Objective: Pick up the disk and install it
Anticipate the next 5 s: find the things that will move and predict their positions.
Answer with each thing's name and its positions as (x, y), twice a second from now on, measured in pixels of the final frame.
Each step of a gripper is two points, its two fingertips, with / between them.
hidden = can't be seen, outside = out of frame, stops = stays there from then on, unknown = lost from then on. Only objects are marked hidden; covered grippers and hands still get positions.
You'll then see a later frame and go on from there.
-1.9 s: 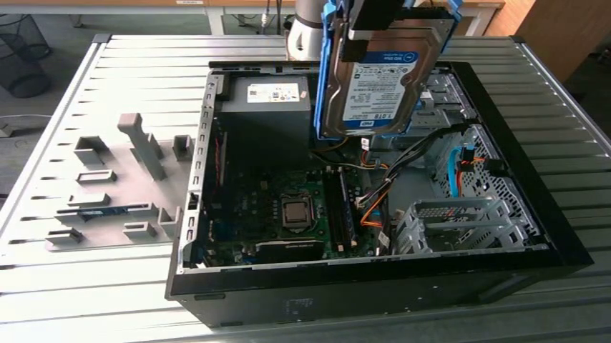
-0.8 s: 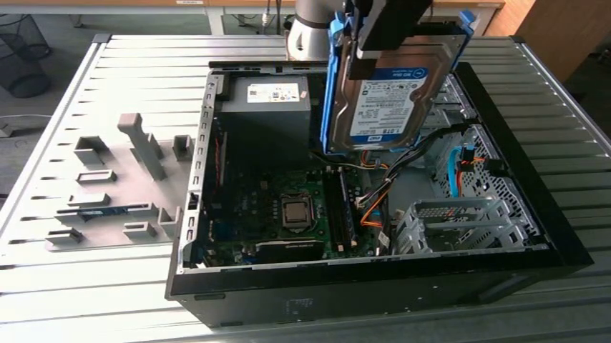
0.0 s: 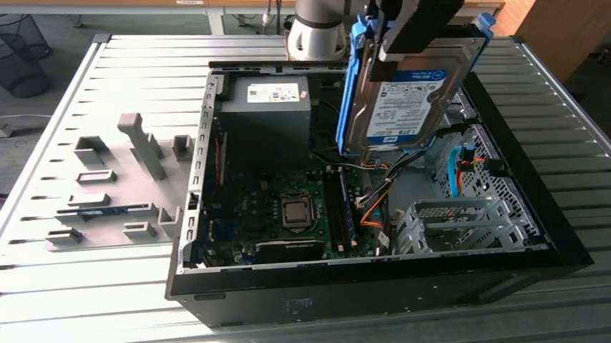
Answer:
hard disk in blue caddy: (410, 89) (413, 97) (418, 105) (426, 112) (434, 118) (442, 125) (451, 128) (459, 132) (468, 136) (473, 139) (477, 143)
gripper: (374, 58)/(380, 77) (375, 64)/(382, 83) (380, 78)/(388, 99) (386, 88)/(394, 110) (399, 92)/(408, 113) (405, 99)/(414, 121) (413, 103)/(422, 125) (428, 104)/(438, 126) (443, 106)/(454, 128) (446, 111)/(457, 133) (452, 113)/(463, 136)

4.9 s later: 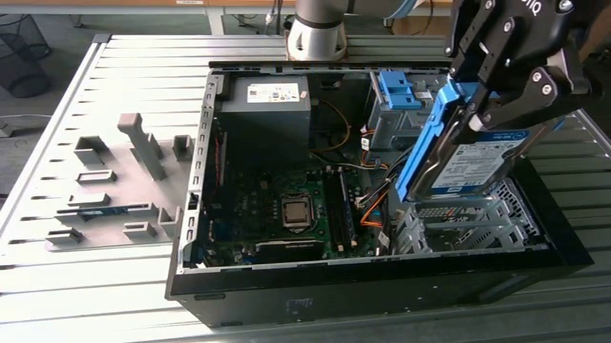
hard disk in blue caddy: (475, 142) (486, 145) (491, 149) (490, 153) (491, 158) (491, 161) (490, 163) (489, 166) (488, 168) (487, 171) (483, 175)
gripper: (450, 113)/(461, 135) (464, 116)/(476, 138) (469, 119)/(481, 141) (471, 124)/(483, 147) (474, 128)/(485, 151) (474, 132)/(486, 154) (475, 134)/(486, 157) (475, 137)/(486, 159) (474, 139)/(484, 161) (473, 142)/(483, 165) (470, 147)/(480, 169)

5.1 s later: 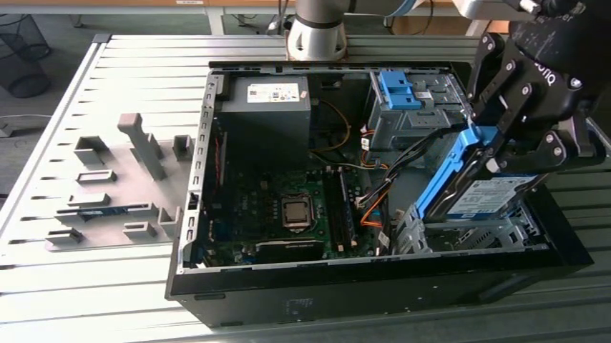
hard disk in blue caddy: (482, 176) (480, 179) (476, 185) (468, 197) (460, 209) (452, 221) stops
gripper: (469, 148)/(479, 170) (467, 152)/(476, 174) (466, 152)/(476, 175) (463, 153)/(475, 181) (461, 164)/(468, 181) (462, 176)/(462, 178) (460, 182)/(460, 182) (457, 186)/(457, 187) stops

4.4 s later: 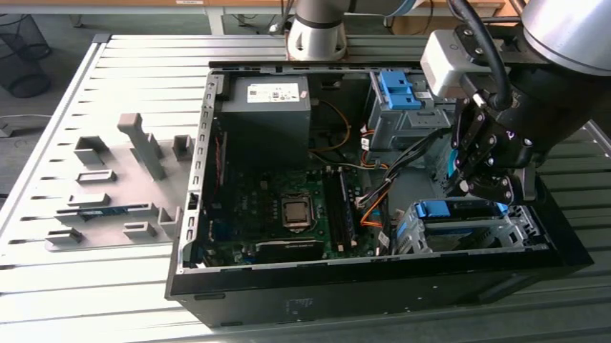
gripper: (456, 188)/(456, 188) (456, 188)/(456, 188) (459, 188)/(459, 188) (475, 186)/(475, 186) (487, 182)/(487, 182) (492, 174)/(492, 175) (489, 164)/(489, 164) (489, 160)/(489, 161) (487, 155)/(492, 164) (486, 154)/(490, 163) (483, 149)/(490, 163)

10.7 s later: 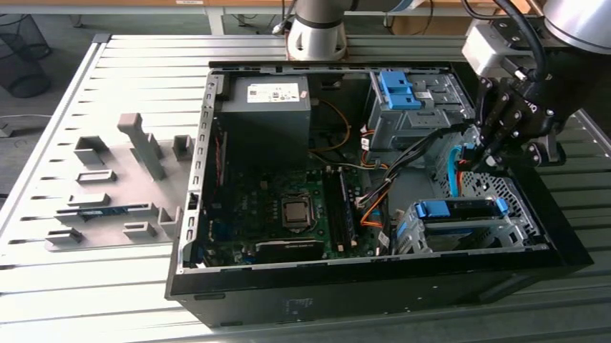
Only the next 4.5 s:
power cable with black connector: (465, 166) (464, 166) (465, 168) (469, 171) (472, 174) (472, 177) (472, 180) stops
gripper: (479, 162)/(481, 166) (475, 162)/(477, 167) (476, 166)/(479, 170) (480, 172)/(482, 177) (476, 175)/(479, 180) (477, 181)/(480, 186) (477, 186)/(479, 191) (477, 187)/(479, 192) stops

